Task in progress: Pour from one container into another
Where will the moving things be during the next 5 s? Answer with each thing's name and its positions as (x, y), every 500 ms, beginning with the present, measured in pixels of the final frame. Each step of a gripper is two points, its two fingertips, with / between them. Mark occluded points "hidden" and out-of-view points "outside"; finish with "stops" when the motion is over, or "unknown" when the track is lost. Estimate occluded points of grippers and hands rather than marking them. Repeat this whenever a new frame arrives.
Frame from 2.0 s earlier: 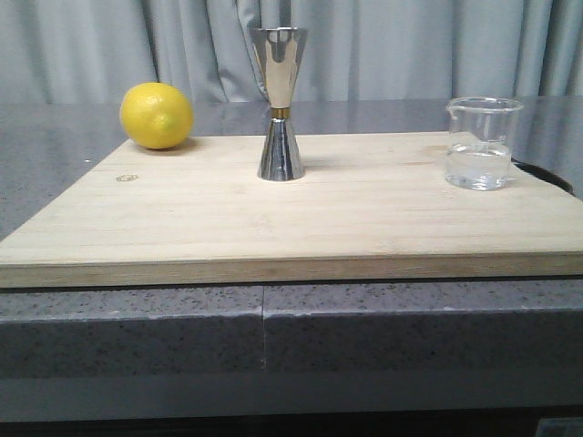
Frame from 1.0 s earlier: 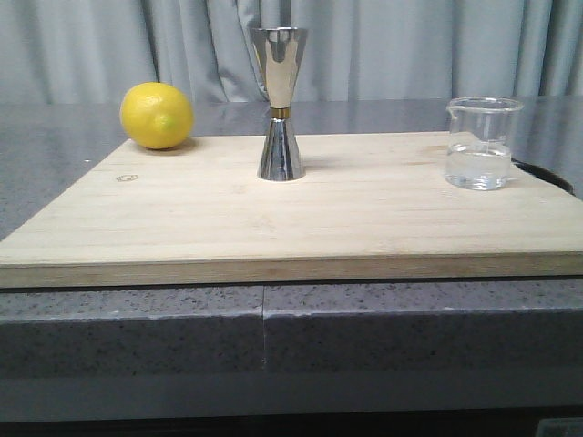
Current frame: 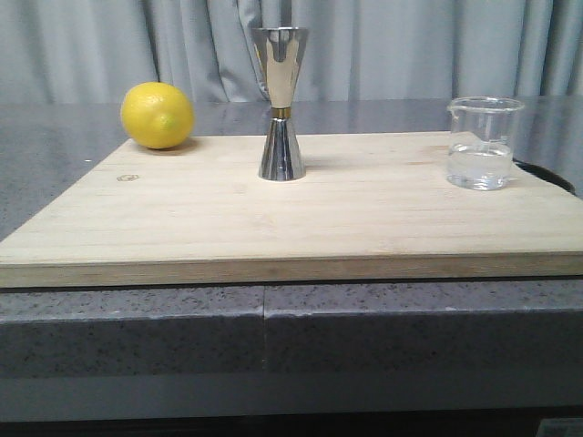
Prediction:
robot's left gripper: outside outside outside outside outside outside (45, 13)/outside (139, 40)/(151, 19) (212, 78)/(224, 85) (287, 107)/(301, 116) (316, 111)/(332, 119)

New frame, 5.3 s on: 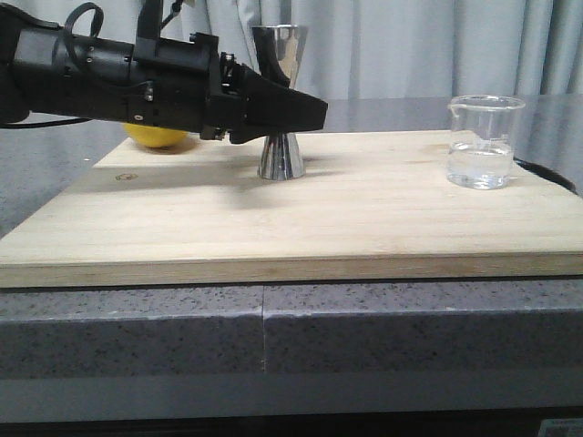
steel double-cone jigger: (281, 103) (282, 89) (283, 85) (281, 35) (282, 25) stops
small clear glass beaker: (482, 143) (482, 143) (482, 143) (482, 143) (482, 143) (482, 143) (482, 143) (482, 143) (482, 143) (482, 143) (469, 142)
robot's left gripper: (319, 113)/(328, 117) (326, 87)/(333, 90) (327, 83)/(334, 85) (326, 9)/(334, 8) stops
robot's right gripper: outside outside outside outside outside outside outside (555, 66)/outside (479, 106)/(547, 110) (438, 113)/(501, 117) (448, 117)/(491, 118)

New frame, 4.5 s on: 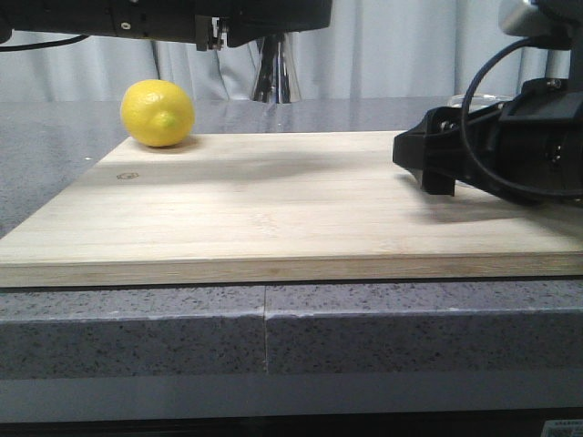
small clear glass beaker: (482, 143) (469, 142) (460, 101) (452, 67) hidden hidden hidden hidden hidden hidden hidden
robot's right gripper: (438, 113)/(501, 117) (448, 117)/(491, 118) (466, 112)/(507, 114) (428, 22)/(468, 19) outside outside outside outside outside outside outside

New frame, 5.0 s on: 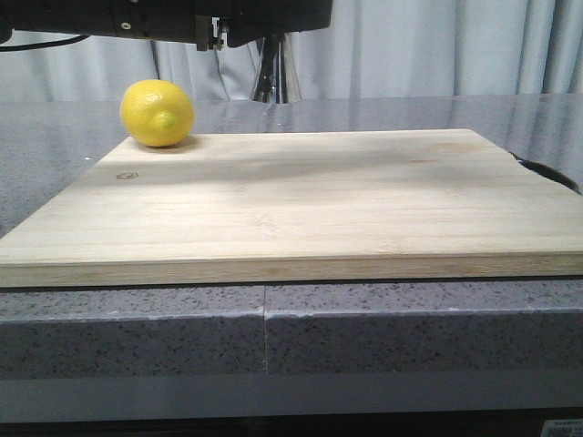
small clear glass beaker: hidden hidden hidden hidden hidden hidden hidden (527, 4) (507, 30) (474, 75) (447, 114)
robot's right gripper: outside outside outside outside outside outside outside outside (487, 50)/(515, 42) (451, 88)/(477, 83) (440, 98)/(465, 92)

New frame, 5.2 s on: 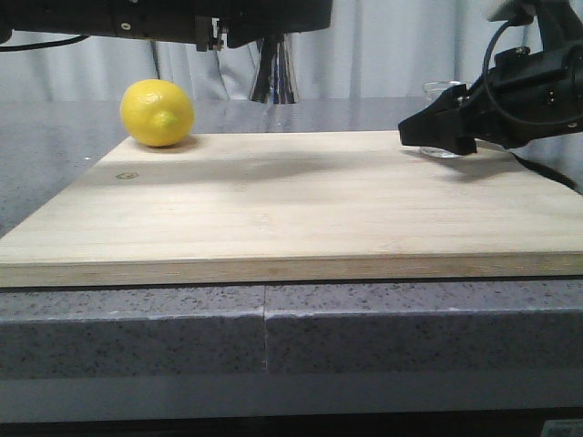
steel double-cone jigger: (280, 25) (280, 25) (280, 25) (280, 25) (280, 25) (280, 25) (280, 25) (280, 25) (280, 25) (280, 25) (281, 44)
robot's left gripper: (327, 11)/(334, 10) (327, 11)/(334, 10) (327, 11)/(334, 10) (327, 11)/(334, 10) (327, 11)/(334, 10) (327, 11)/(334, 10) (327, 11)/(334, 10) (327, 11)/(334, 10) (327, 11)/(334, 10) (327, 11)/(334, 10) (328, 36)/(335, 38)
robot's right gripper: (438, 100)/(468, 92) (448, 87)/(492, 84) (489, 66)/(540, 69) outside outside outside outside outside outside stops

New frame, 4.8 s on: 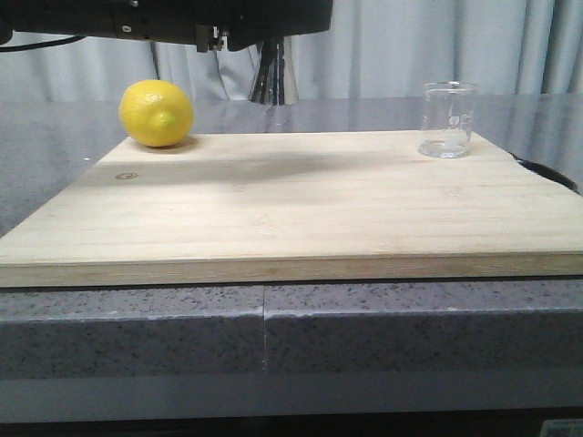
steel double-cone jigger: (280, 26) (282, 69) (281, 72) (283, 89) (283, 97) (279, 99) stops
robot's left gripper: (327, 11)/(334, 11) (328, 63)/(334, 66) (325, 67)/(332, 71) (326, 89)/(333, 93) (327, 95)/(333, 99) (327, 94)/(334, 99) (326, 91)/(337, 98) (311, 101)/(327, 115) (255, 86)/(270, 103) (33, 10)/(63, 21) outside

